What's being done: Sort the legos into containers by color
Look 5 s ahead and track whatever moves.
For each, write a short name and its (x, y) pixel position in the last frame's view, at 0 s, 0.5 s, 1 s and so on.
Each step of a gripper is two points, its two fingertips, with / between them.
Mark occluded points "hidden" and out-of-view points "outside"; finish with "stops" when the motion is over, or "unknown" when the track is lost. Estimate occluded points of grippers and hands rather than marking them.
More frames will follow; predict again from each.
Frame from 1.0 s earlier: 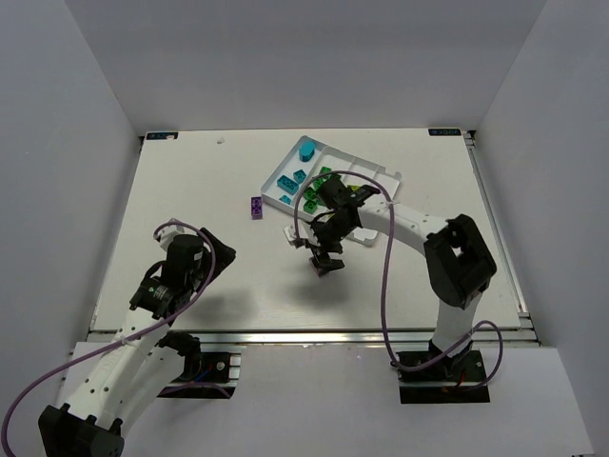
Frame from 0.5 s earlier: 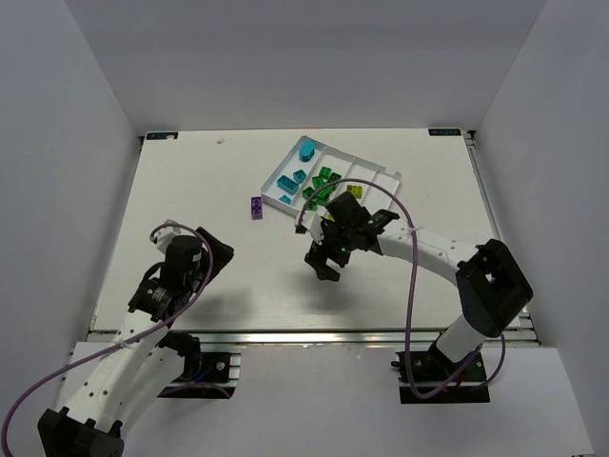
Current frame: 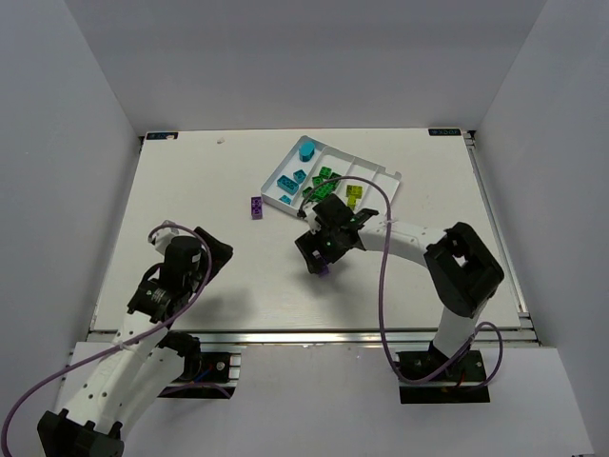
small purple lego brick: (322, 268) hidden (335, 219) (373, 187) (377, 201) stops
long purple lego brick: (256, 208) (256, 208) (256, 208) (256, 208) (256, 208) (256, 208) hidden hidden hidden (352, 205) hidden
robot's left gripper: (209, 269)/(229, 247) (209, 268)/(228, 246) (224, 250)/(237, 239) (225, 251)/(248, 236) (226, 248)/(250, 234) (231, 240)/(256, 234) (245, 216)/(269, 215) (250, 212)/(260, 211) (278, 207)/(288, 207) (352, 214)/(361, 217) (366, 215)/(375, 218)
robot's right gripper: (310, 271)/(330, 255) (318, 270)/(326, 263) (335, 215)/(342, 207) (371, 188)/(379, 185) (370, 196)/(389, 189) (369, 184)/(376, 172) (366, 201)/(372, 190) (367, 200)/(373, 188) (377, 207)/(389, 187) (395, 197)/(400, 191) (396, 201)/(400, 195)

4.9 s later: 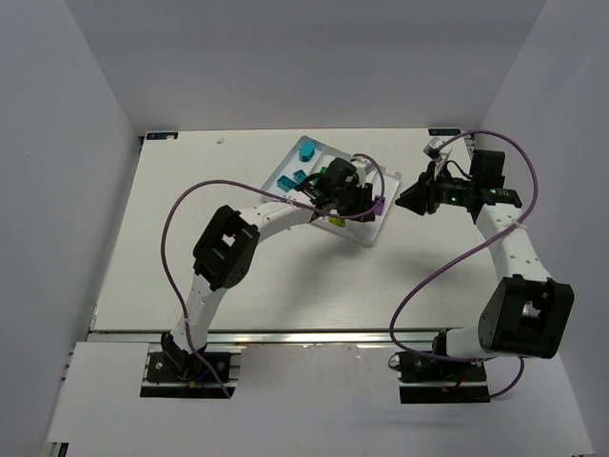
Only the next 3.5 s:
robot's left gripper: (365, 215)/(374, 218) (355, 213)/(378, 218) (316, 206)/(345, 209) (270, 210)/(300, 208) (272, 220)/(301, 217) (282, 233)/(310, 229) (292, 233)/(319, 230) (301, 232)/(328, 229)
robot's right gripper: (396, 201)/(400, 195) (395, 202)/(401, 194) (399, 198)/(419, 185) (408, 185)/(433, 180) (408, 181)/(433, 182) (415, 166)/(441, 165) (404, 173)/(430, 170) (389, 178)/(414, 172)

